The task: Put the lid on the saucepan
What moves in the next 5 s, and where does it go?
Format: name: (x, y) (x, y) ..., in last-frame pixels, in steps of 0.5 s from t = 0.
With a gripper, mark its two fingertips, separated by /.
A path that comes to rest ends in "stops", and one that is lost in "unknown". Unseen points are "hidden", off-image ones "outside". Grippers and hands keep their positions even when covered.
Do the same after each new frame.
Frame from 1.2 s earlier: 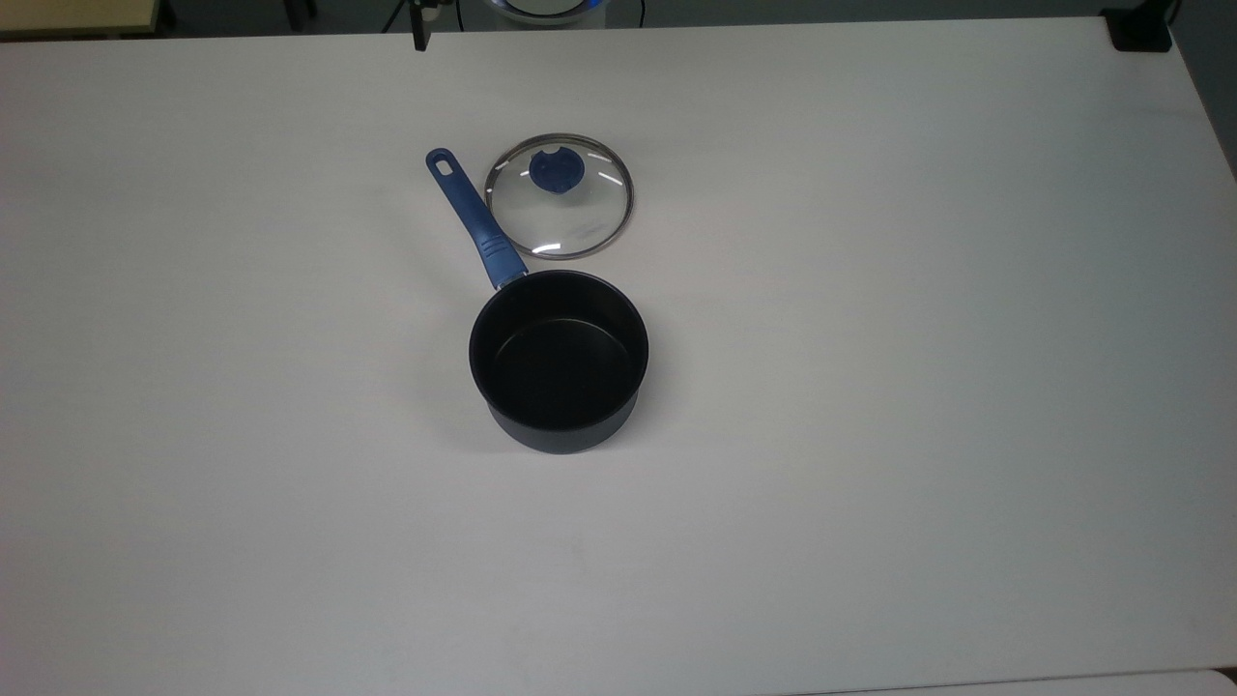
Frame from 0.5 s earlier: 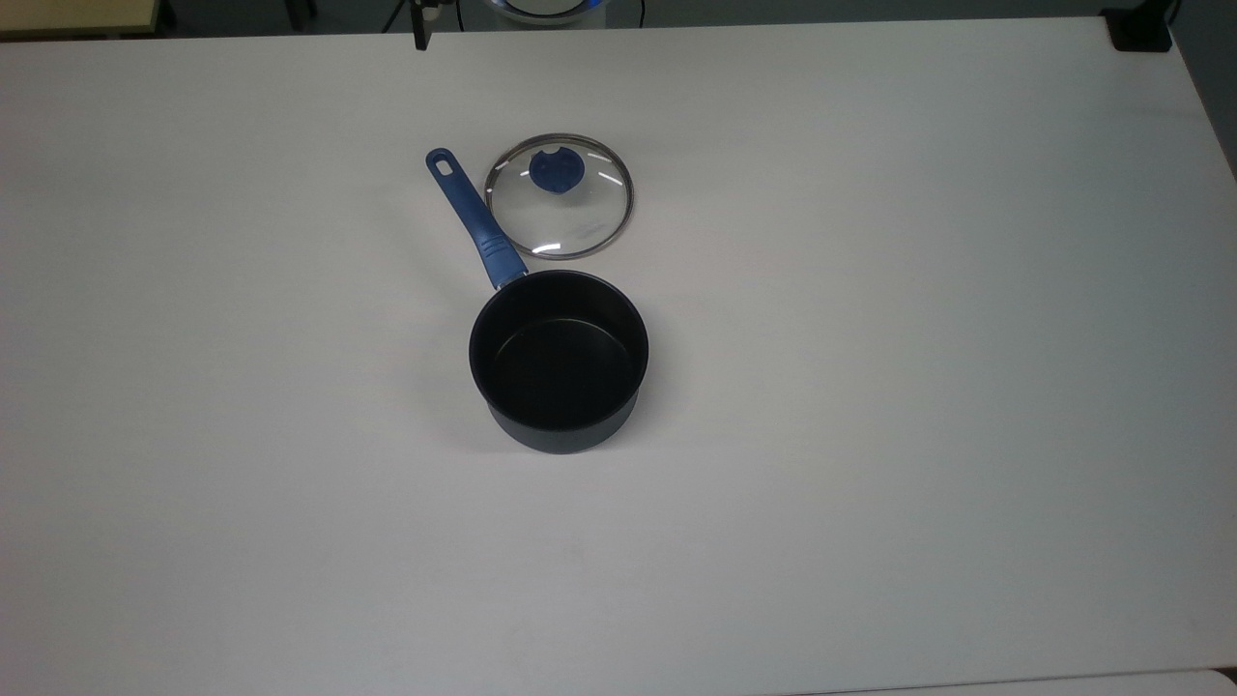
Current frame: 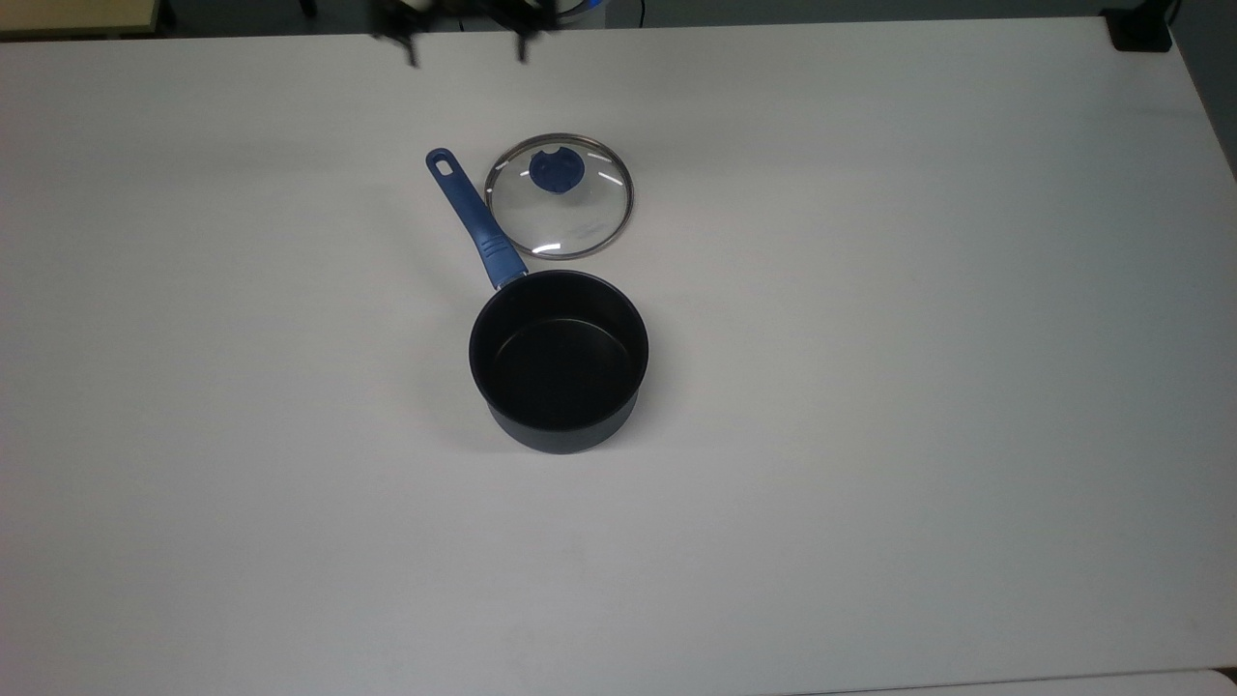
glass lid with blue knob: (559, 193) (559, 193) (559, 193) (564, 191) (569, 189) (579, 184) (597, 180) (599, 230) (564, 331) (562, 342) (564, 343)
gripper: (423, 69)/(520, 63) (524, 160)/(600, 152) (512, 178)/(589, 175) (529, 192)/(601, 194) (535, 173)/(601, 176) (552, 175)/(602, 177) (560, 142)/(618, 146) (548, 199)/(612, 212) (533, 300)/(589, 318) (531, 307)/(587, 327) (517, 300)/(600, 330)

